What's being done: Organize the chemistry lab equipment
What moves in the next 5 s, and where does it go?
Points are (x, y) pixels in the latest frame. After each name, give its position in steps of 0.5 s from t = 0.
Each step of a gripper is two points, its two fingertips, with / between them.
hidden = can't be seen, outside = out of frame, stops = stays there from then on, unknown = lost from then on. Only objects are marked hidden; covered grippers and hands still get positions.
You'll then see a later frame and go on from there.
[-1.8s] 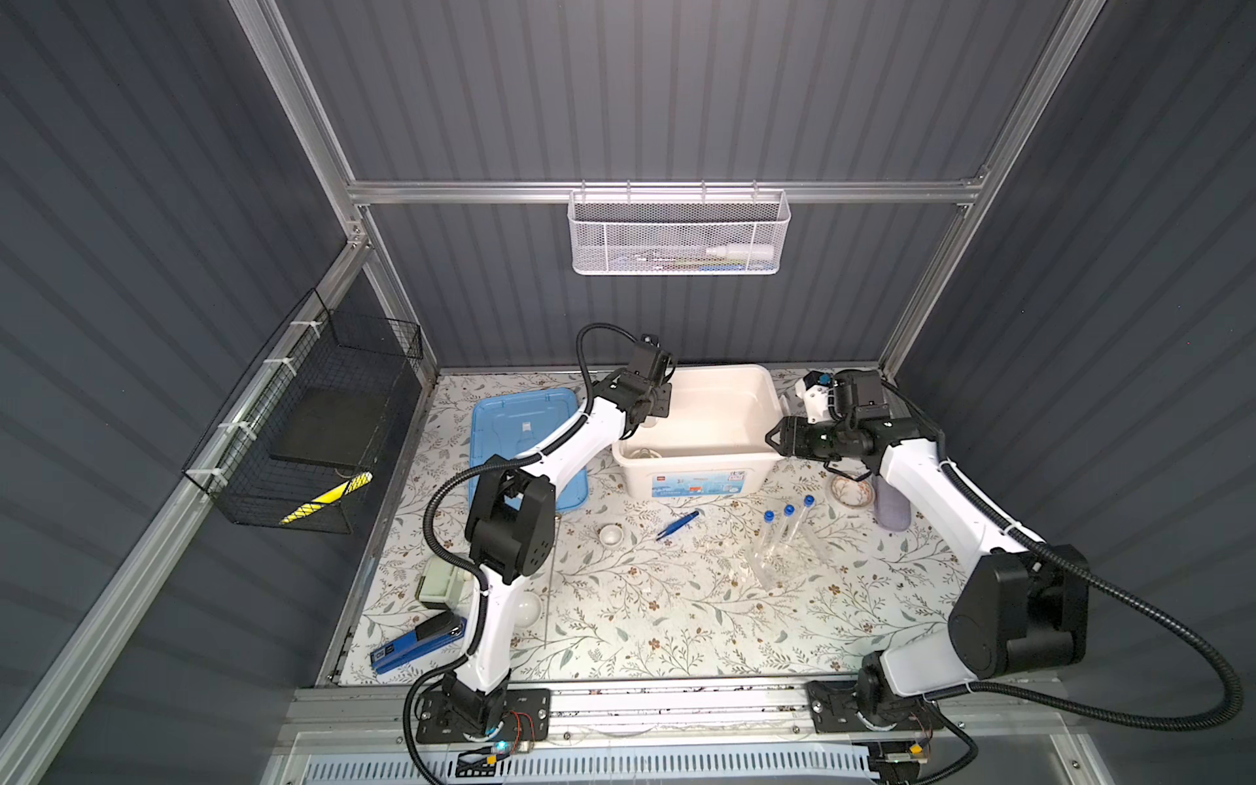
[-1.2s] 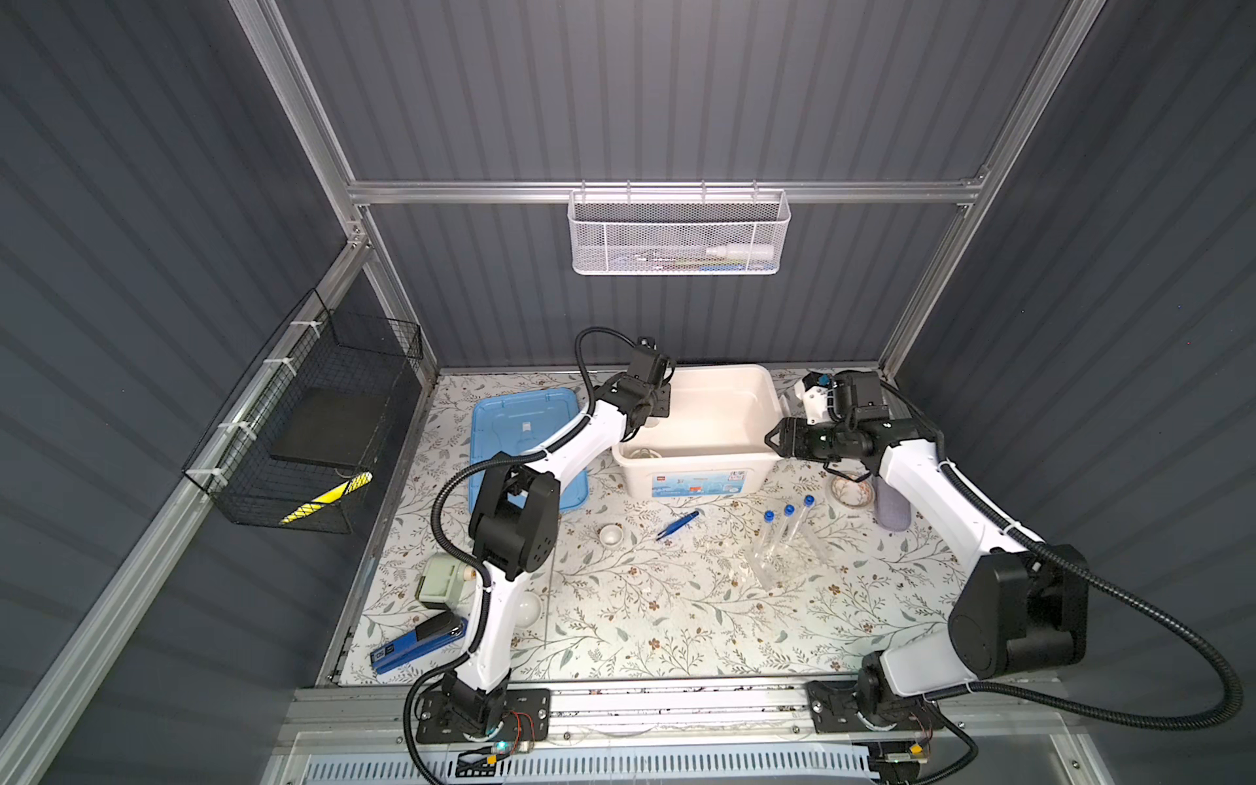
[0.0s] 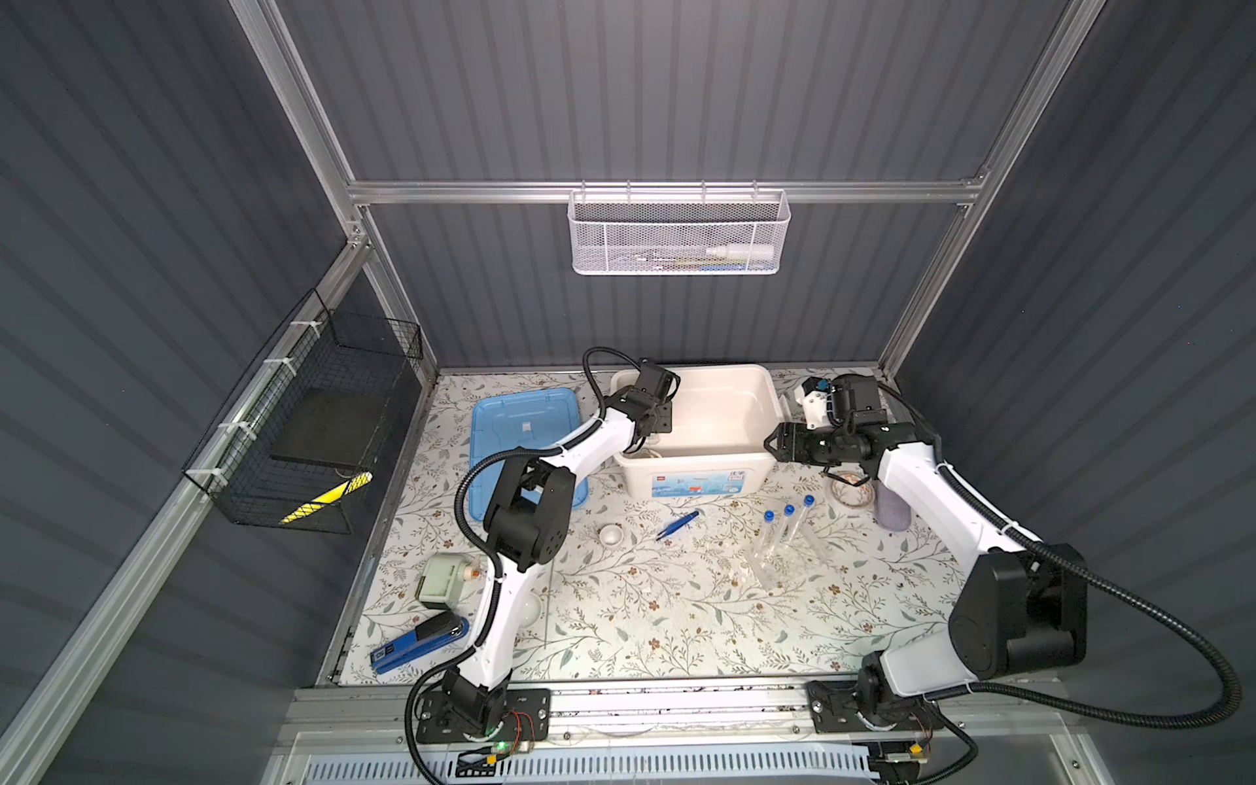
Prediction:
robot's left gripper: (639, 413)/(662, 413) (637, 401)/(677, 401) (606, 374)/(655, 371) (531, 420)/(582, 408) (513, 450)/(563, 436) (511, 455)/(561, 441) stops
robot's right gripper: (765, 444)/(794, 448) (765, 439)/(797, 433) (719, 472)/(744, 444) (674, 536)/(685, 500) (669, 558)/(675, 524) (668, 552)/(675, 519) (664, 550)/(671, 520) (664, 547)/(670, 524) (666, 549)/(673, 527) (667, 550)/(673, 530) (666, 543)/(676, 516)

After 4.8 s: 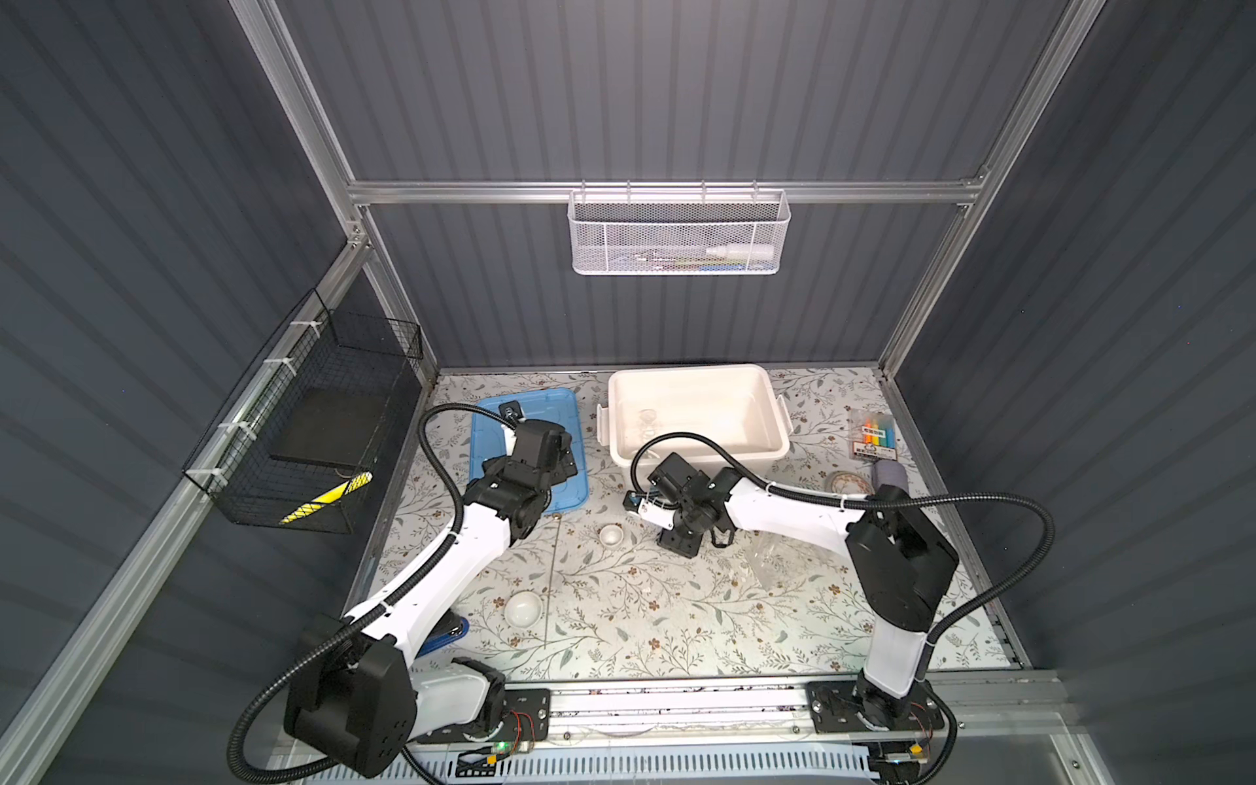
blue tweezers: hidden (677, 524) (677, 524) (677, 524) (677, 524) (677, 524) hidden (687, 497) (692, 468) (714, 398) hidden
robot's left gripper: (505, 463)/(556, 447) (513, 481)/(564, 469) (573, 505)/(618, 513) (629, 513)/(661, 537) (652, 517)/(677, 539) (668, 519)/(688, 538) (674, 529)/(680, 535) (676, 516)/(680, 520) (675, 490)/(680, 493) (697, 401)/(701, 404) (684, 423)/(688, 425)
robot's right gripper: (667, 548)/(675, 522) (672, 543)/(683, 516) (676, 545)/(693, 512) (681, 531)/(707, 492) (708, 512)/(741, 476) (721, 497)/(758, 465) (723, 494)/(762, 463) (729, 482)/(770, 453) (746, 456)/(792, 434) (743, 459)/(788, 439) (734, 467)/(776, 447)

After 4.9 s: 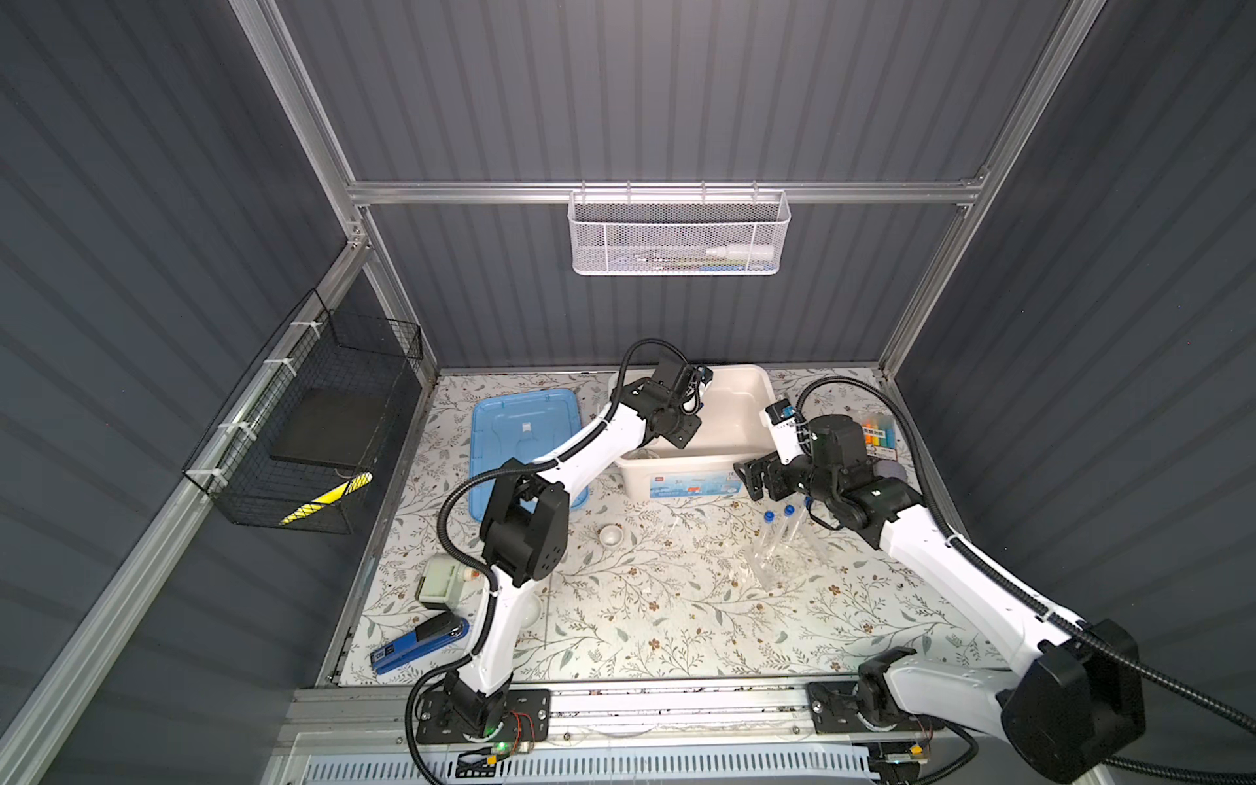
robot's left gripper: (683, 422)/(687, 425) (681, 422)/(685, 424) (679, 432)/(683, 434) (674, 428)/(692, 440) (669, 370)/(708, 391) (610, 382)/(660, 396) (516, 440)/(569, 435) (486, 468)/(538, 455) stops
robot's right gripper: (736, 466)/(778, 446) (729, 463)/(770, 443) (727, 462)/(768, 441) (728, 460)/(768, 440) (717, 466)/(756, 440) (660, 530)/(687, 486) (620, 570)/(641, 525) (605, 563)/(630, 524) (598, 556)/(622, 524) stops

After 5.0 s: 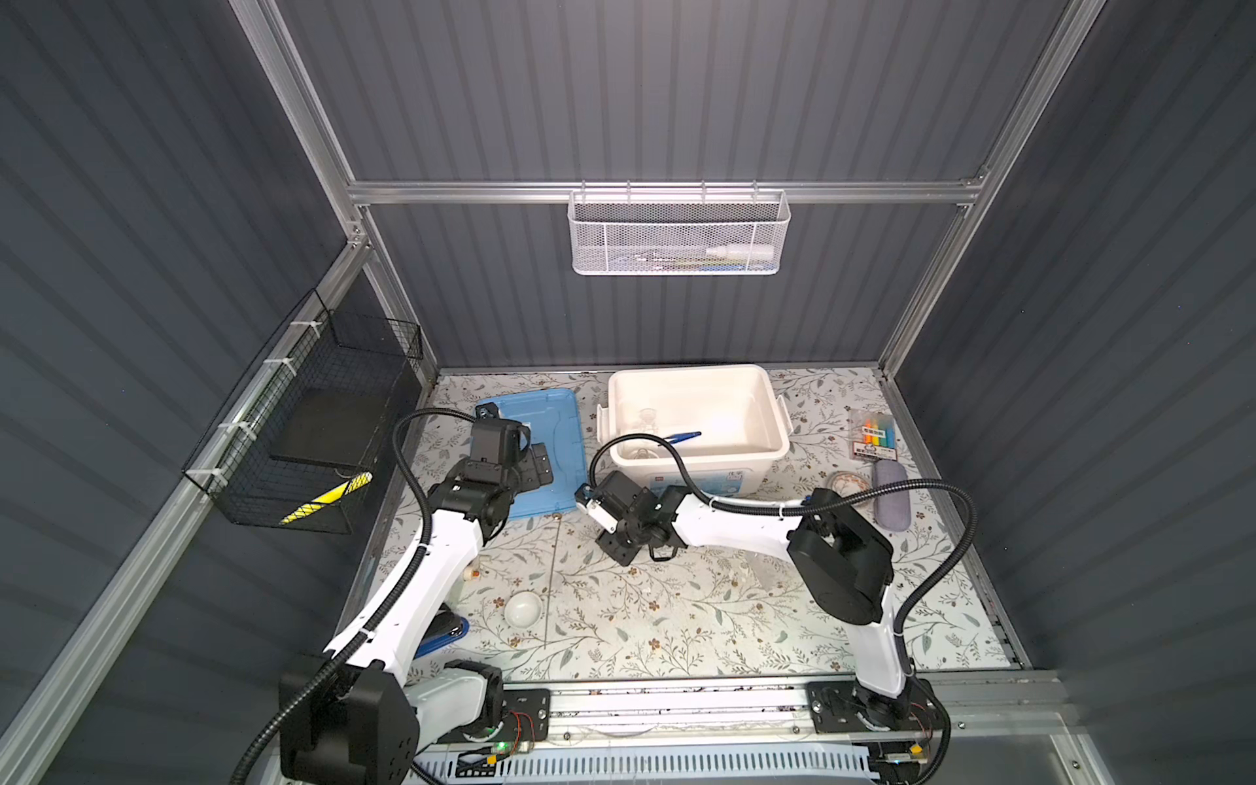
small white crucible: hidden hidden hidden (636, 491) (667, 449) hidden hidden hidden hidden hidden hidden
robot's left gripper: (487, 469)/(538, 456) (487, 469)/(539, 457) (487, 484)/(539, 472) (486, 509)/(538, 495) (499, 523)/(550, 509) (516, 528)/(566, 517) (516, 534)/(566, 523) (519, 541)/(565, 531) (528, 546)/(568, 538) (541, 552)/(569, 547) (549, 562)/(570, 558)
robot's right gripper: (603, 549)/(617, 531) (604, 549)/(618, 531) (608, 537)/(622, 518) (633, 508)/(648, 489) (682, 443)/(701, 429) (698, 435)/(715, 426) (693, 444)/(710, 437) (691, 457)/(707, 450) (691, 462)/(708, 455) (688, 463)/(709, 455) (689, 449)/(716, 438)

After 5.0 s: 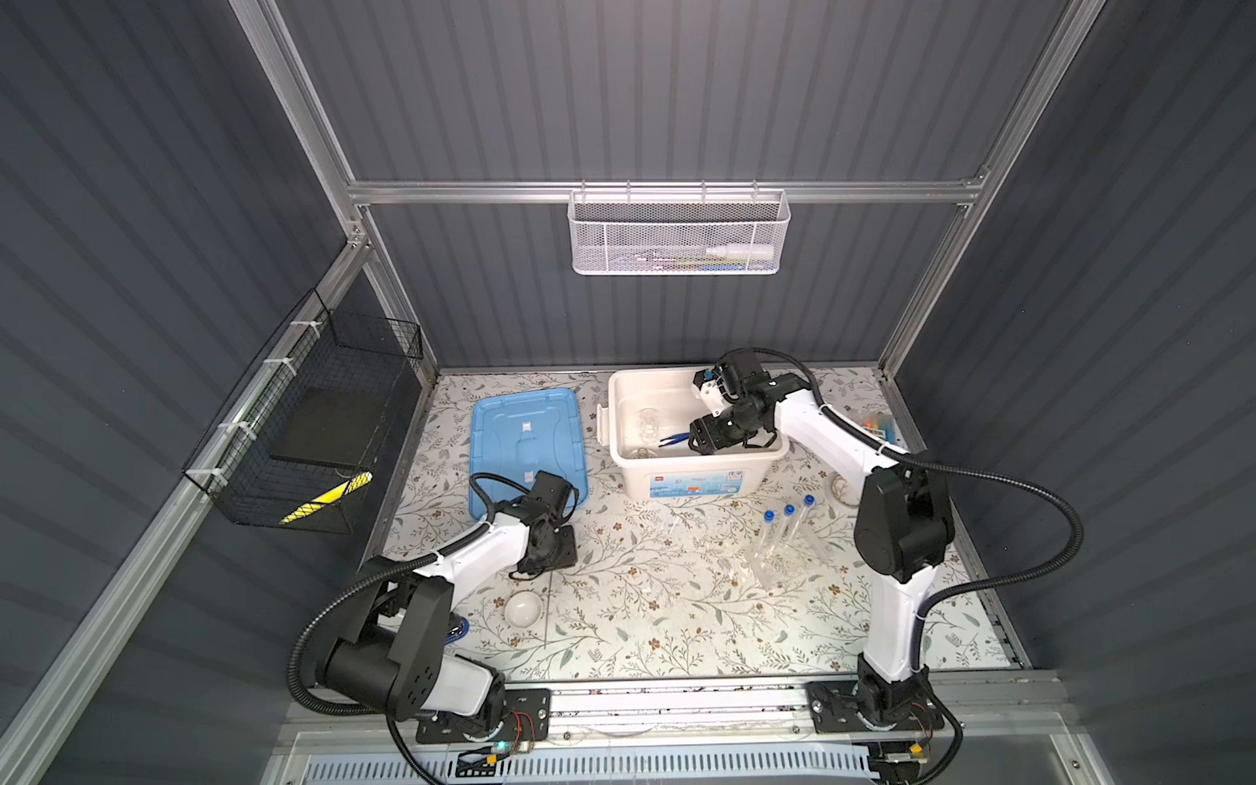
long thin metal spoon: (552, 579) (561, 577) (571, 568) (580, 539) (583, 453) (626, 406) (671, 409) (710, 419) (728, 426) (726, 426) hidden
robot's left gripper: (549, 562)/(569, 558) (563, 561)/(570, 560) (575, 558)/(576, 558) (578, 519)/(578, 519) (576, 416)/(577, 416) (635, 365)/(636, 365) (697, 358)/(698, 358) (735, 397)/(736, 398) (728, 426)/(728, 426) (715, 438)/(716, 438) (707, 436)/(720, 443)
robot's right gripper: (689, 447)/(717, 436) (695, 434)/(731, 422) (708, 429)/(746, 417) (722, 425)/(763, 413) (759, 419)/(803, 412) (771, 430)/(809, 428) (766, 435)/(801, 434) stops

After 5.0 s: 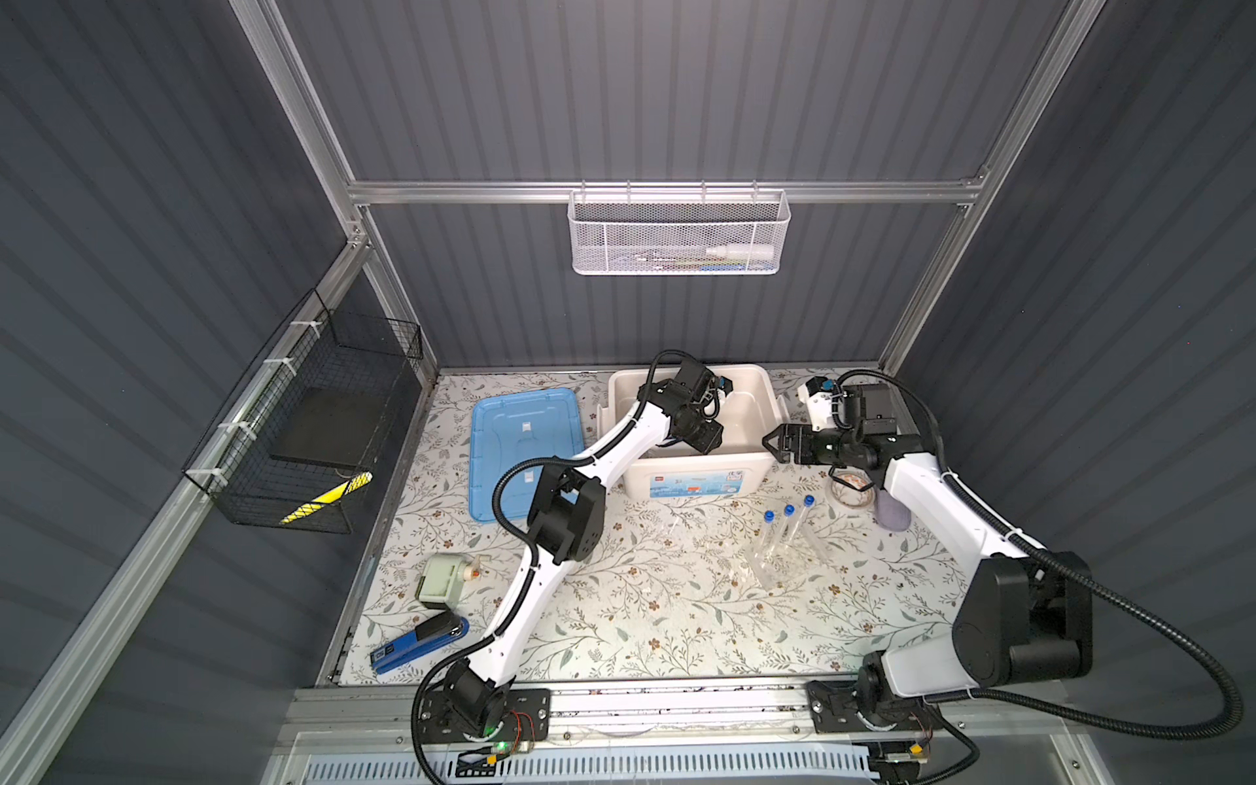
robot's left gripper: (707, 436)/(720, 443) (699, 391)/(733, 411) (619, 387)/(669, 401) (514, 470)/(570, 465) (490, 587)/(543, 563) (502, 622)/(550, 591) (520, 618)/(563, 591) (546, 591)/(585, 571) (566, 573)/(603, 554) (565, 577)/(603, 558) (563, 591)/(605, 571)
robot's right gripper: (763, 442)/(797, 443) (766, 439)/(800, 440) (739, 446)/(773, 437) (705, 469)/(741, 448) (711, 474)/(749, 450) (714, 474)/(752, 450) (716, 475)/(755, 451) (719, 477)/(759, 453) (723, 477)/(763, 453) stops

